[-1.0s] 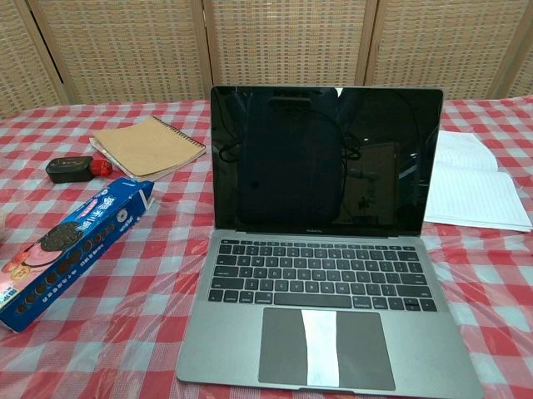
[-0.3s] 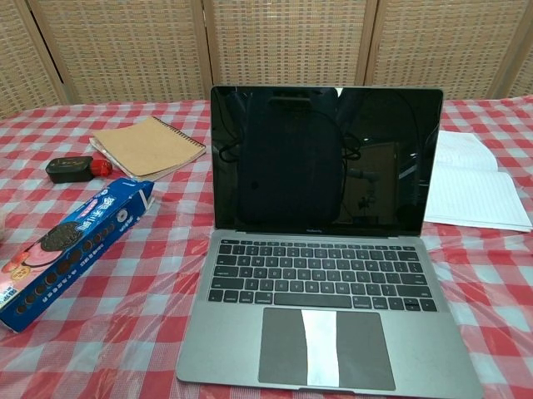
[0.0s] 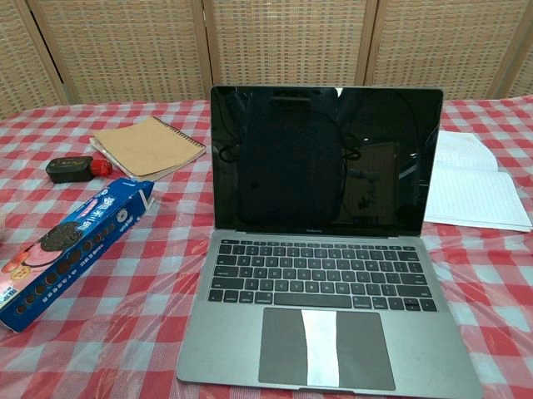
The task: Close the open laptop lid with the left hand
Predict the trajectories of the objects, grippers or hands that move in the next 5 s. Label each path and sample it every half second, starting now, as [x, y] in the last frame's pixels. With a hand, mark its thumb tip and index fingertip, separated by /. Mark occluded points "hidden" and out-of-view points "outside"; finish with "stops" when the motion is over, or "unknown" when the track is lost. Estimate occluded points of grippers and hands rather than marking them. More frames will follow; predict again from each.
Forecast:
gray laptop: [325, 243] [325, 243] [325, 243] [325, 243] [325, 243] [325, 243] [325, 243] [325, 243] [325, 243] [326, 244] [327, 255]
left robot hand: outside outside outside [0, 14]/[67, 12] [109, 14]/[179, 16] [207, 12]/[262, 19] [281, 26]/[324, 41] [302, 48]/[332, 82] [317, 52]/[339, 102] [324, 50]/[344, 109] [333, 67]/[353, 132]

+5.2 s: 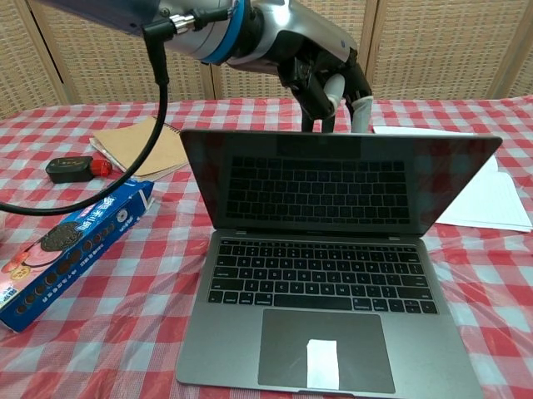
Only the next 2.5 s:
gray laptop: [328, 263] [329, 298] [330, 310] [331, 313] [328, 315] [326, 315]
left robot hand: [337, 76]/[357, 145] [323, 131]/[344, 204] [302, 189]/[323, 259] [303, 235]/[319, 306] [282, 268]/[296, 334] [277, 246]/[309, 298]

